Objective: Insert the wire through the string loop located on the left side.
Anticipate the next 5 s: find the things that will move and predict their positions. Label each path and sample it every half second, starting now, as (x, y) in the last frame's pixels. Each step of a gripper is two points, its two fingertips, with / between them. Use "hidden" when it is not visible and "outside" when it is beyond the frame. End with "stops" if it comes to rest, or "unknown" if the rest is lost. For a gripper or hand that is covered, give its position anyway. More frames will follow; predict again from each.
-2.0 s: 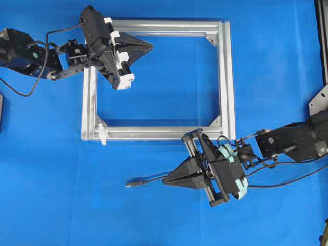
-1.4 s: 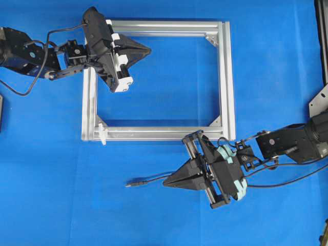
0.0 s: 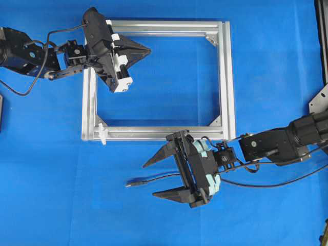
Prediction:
black wire with plug: (227, 182) (227, 181) (227, 178) (227, 178) (226, 177) (225, 176) (225, 176) (225, 176) (226, 169) (227, 157) (222, 154)
robot's right gripper: (155, 199)/(145, 165) (154, 193)/(147, 162) (151, 178)/(150, 176) (151, 177)/(151, 177) (151, 176)/(151, 176) (151, 176)/(151, 176) (152, 176)/(151, 176) (152, 176)/(151, 176) (151, 164)/(151, 163) (154, 134)/(154, 133) (143, 134)/(143, 134)

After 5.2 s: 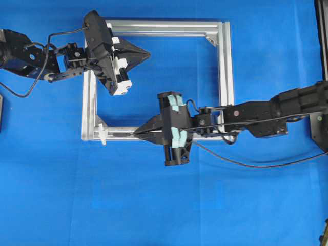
black wire with plug: (219, 156) (215, 157) (215, 157) (215, 157) (215, 157) (215, 157) (214, 157) (209, 157) (202, 159) stops
robot's left gripper: (150, 54)/(151, 56) (150, 54)/(151, 56) (150, 54)/(151, 56) (150, 54)/(151, 56) (150, 54)/(151, 56) (150, 54)/(151, 56) (150, 54)/(151, 56) (150, 54)/(151, 56) (151, 57)/(152, 59) (148, 61)/(148, 64) (107, 68)/(108, 70)
robot's right gripper: (135, 136)/(135, 136) (131, 137)/(131, 136) (131, 137)/(131, 136) (131, 137)/(131, 136) (131, 137)/(131, 136) (131, 137)/(131, 136) (131, 137)/(131, 136) (117, 139)/(117, 138) (105, 139)/(105, 138) stops

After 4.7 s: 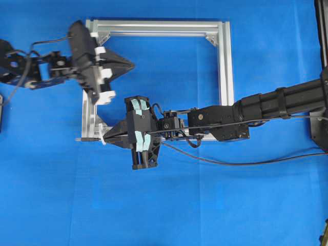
robot's left gripper: (133, 64)/(134, 66) (95, 70)/(96, 72) (93, 84)/(93, 86) (83, 130)/(83, 133) (81, 137)/(80, 139) (86, 121)/(77, 156) (96, 127)/(89, 160) (95, 127)/(88, 160) (95, 129)/(89, 157) (91, 140)/(90, 145) (91, 140)/(90, 145)
robot's right gripper: (105, 139)/(105, 138) (105, 139)/(105, 138) (105, 139)/(105, 138) (105, 139)/(105, 138) (105, 139)/(105, 138) (105, 139)/(105, 138) (105, 139)/(105, 138) (105, 139)/(105, 138) (105, 139)/(105, 138) (105, 139)/(105, 139) (106, 151)/(106, 126)

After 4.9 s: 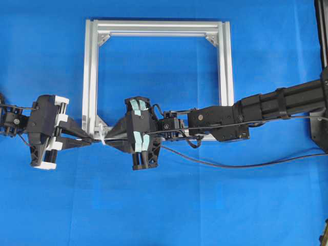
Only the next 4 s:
black wire with plug: (201, 161) (196, 162) (189, 162) (179, 161) (178, 161) (181, 161) (187, 158) stops
robot's left gripper: (91, 140)/(90, 145) (90, 139)/(89, 144) (64, 136)/(62, 141) (42, 133)/(40, 138) (43, 133)/(42, 138) (44, 133)/(42, 139) (47, 120)/(38, 152) (43, 116)/(33, 148) (39, 110)/(26, 145)
robot's right gripper: (106, 146)/(106, 133) (108, 158)/(108, 124) (108, 157)/(108, 124) (108, 158)/(108, 124) (108, 158)/(108, 124) (108, 158)/(108, 124) (108, 158)/(109, 125) (106, 155)/(106, 119) (104, 149)/(105, 109)

